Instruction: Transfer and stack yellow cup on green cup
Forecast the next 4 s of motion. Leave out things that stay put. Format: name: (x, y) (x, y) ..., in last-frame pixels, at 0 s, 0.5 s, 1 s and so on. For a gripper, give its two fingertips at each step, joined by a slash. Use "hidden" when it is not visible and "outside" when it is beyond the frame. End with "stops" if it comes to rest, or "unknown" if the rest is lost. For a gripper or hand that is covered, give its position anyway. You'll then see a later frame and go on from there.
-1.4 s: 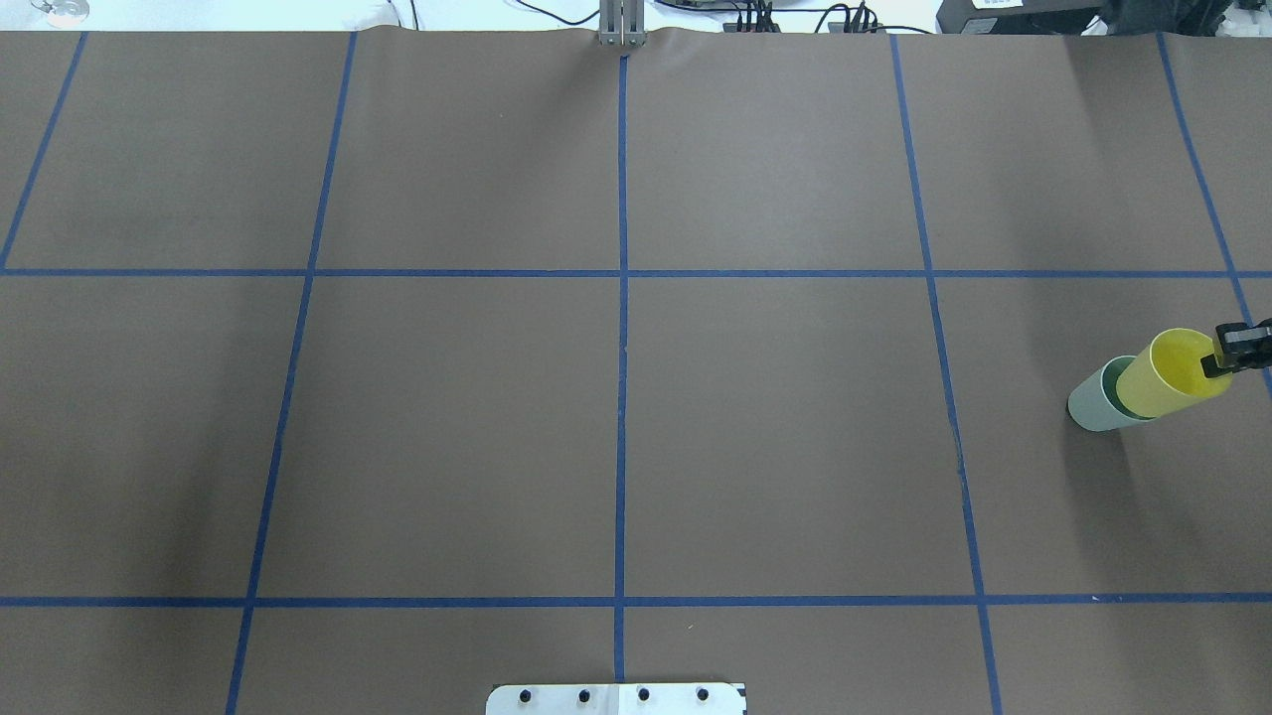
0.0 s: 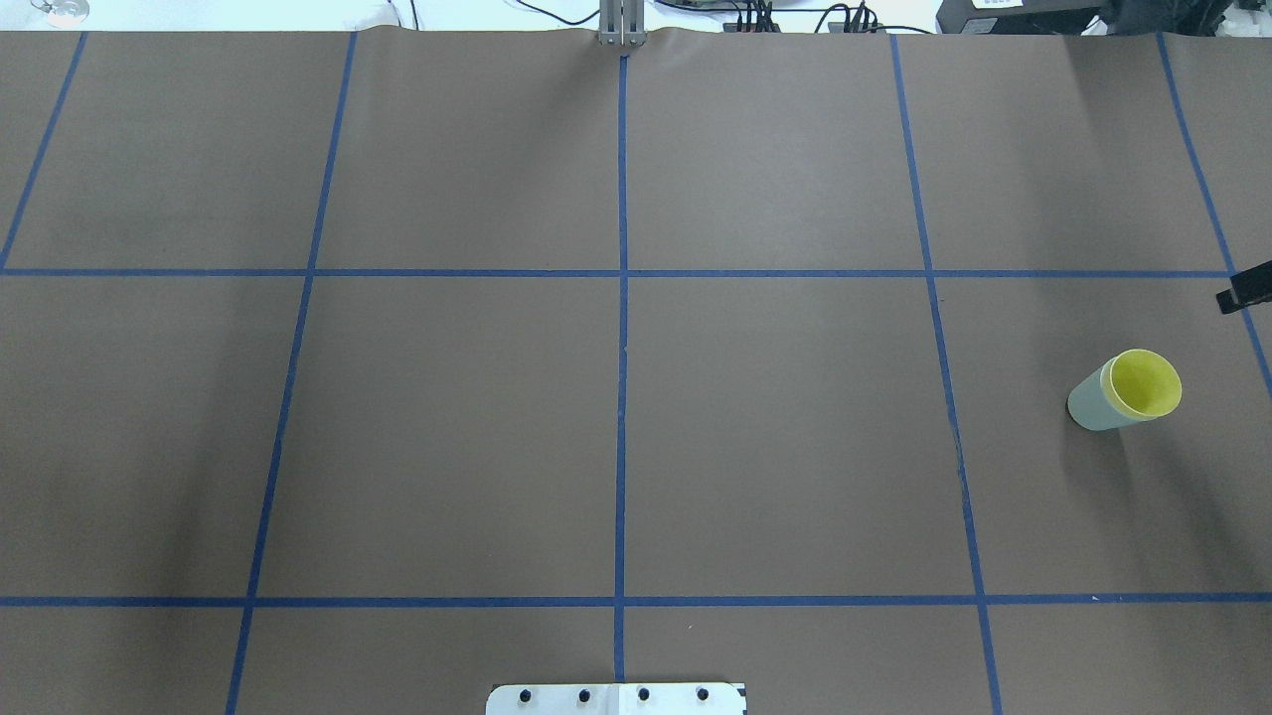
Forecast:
robot's right gripper: (1219, 307)/outside outside outside stops

